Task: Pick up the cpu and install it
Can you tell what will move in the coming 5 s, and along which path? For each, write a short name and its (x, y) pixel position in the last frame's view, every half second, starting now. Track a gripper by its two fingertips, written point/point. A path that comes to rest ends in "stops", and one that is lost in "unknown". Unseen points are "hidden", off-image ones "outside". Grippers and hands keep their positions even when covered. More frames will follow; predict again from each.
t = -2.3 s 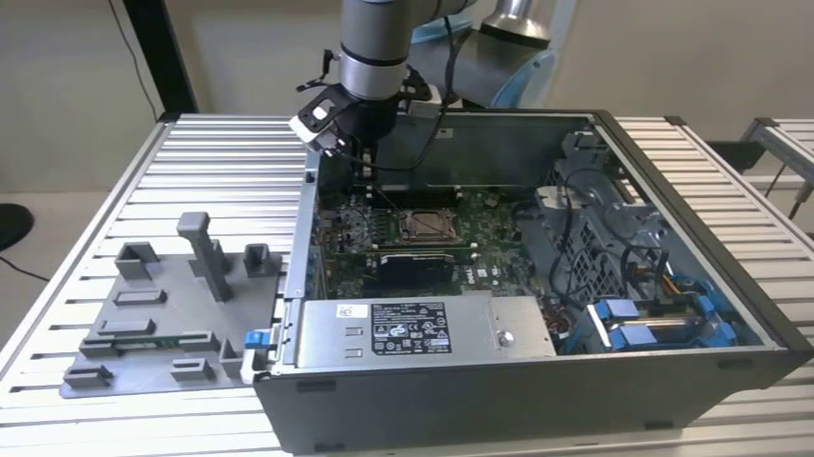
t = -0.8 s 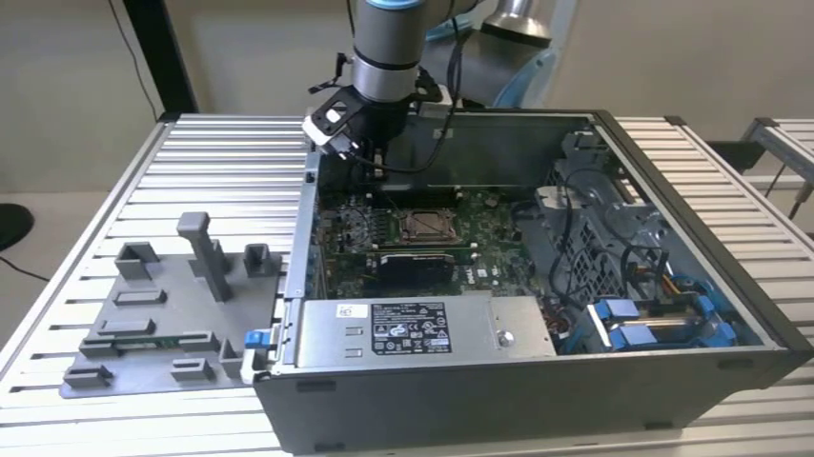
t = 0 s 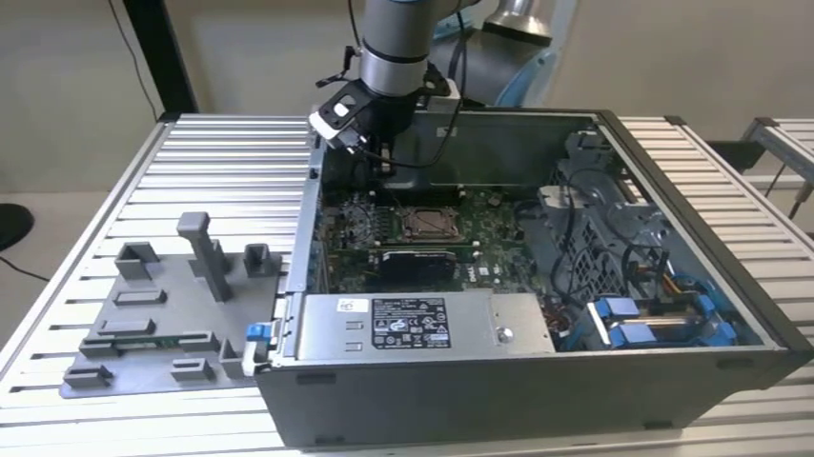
thin metal CPU socket lever: (394, 194) (394, 194) (394, 194) (394, 194) (396, 194) (399, 193) (403, 192) (408, 192) stops
gripper: (370, 185)/(370, 185) (369, 184)/(369, 184) (368, 184)/(368, 184) (369, 181)/(369, 181) (373, 179)/(373, 179) (379, 176)/(379, 176) (388, 172)/(388, 172) (399, 170)/(399, 170) (410, 169)/(410, 169) stops

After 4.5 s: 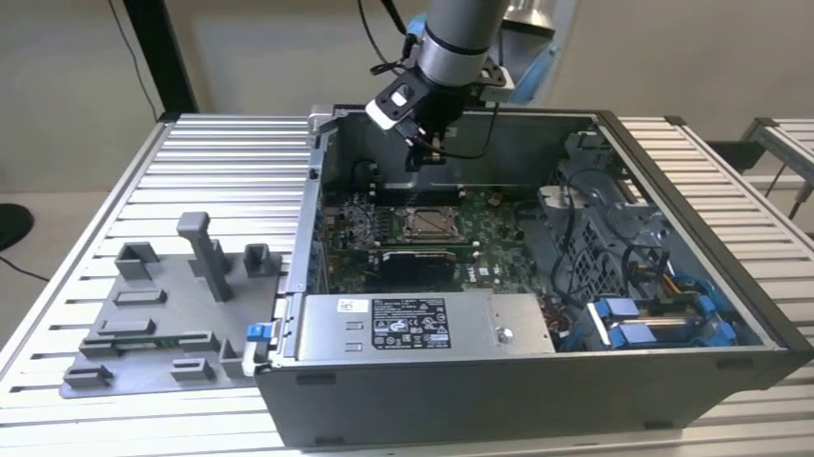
gripper: (411, 169)/(411, 169) (411, 172)/(411, 172) (411, 172)/(411, 172) (411, 172)/(411, 172) (411, 172)/(411, 172) (409, 175)/(409, 175) (405, 180)/(405, 180) (403, 184)/(403, 184) (404, 188)/(404, 188) stops

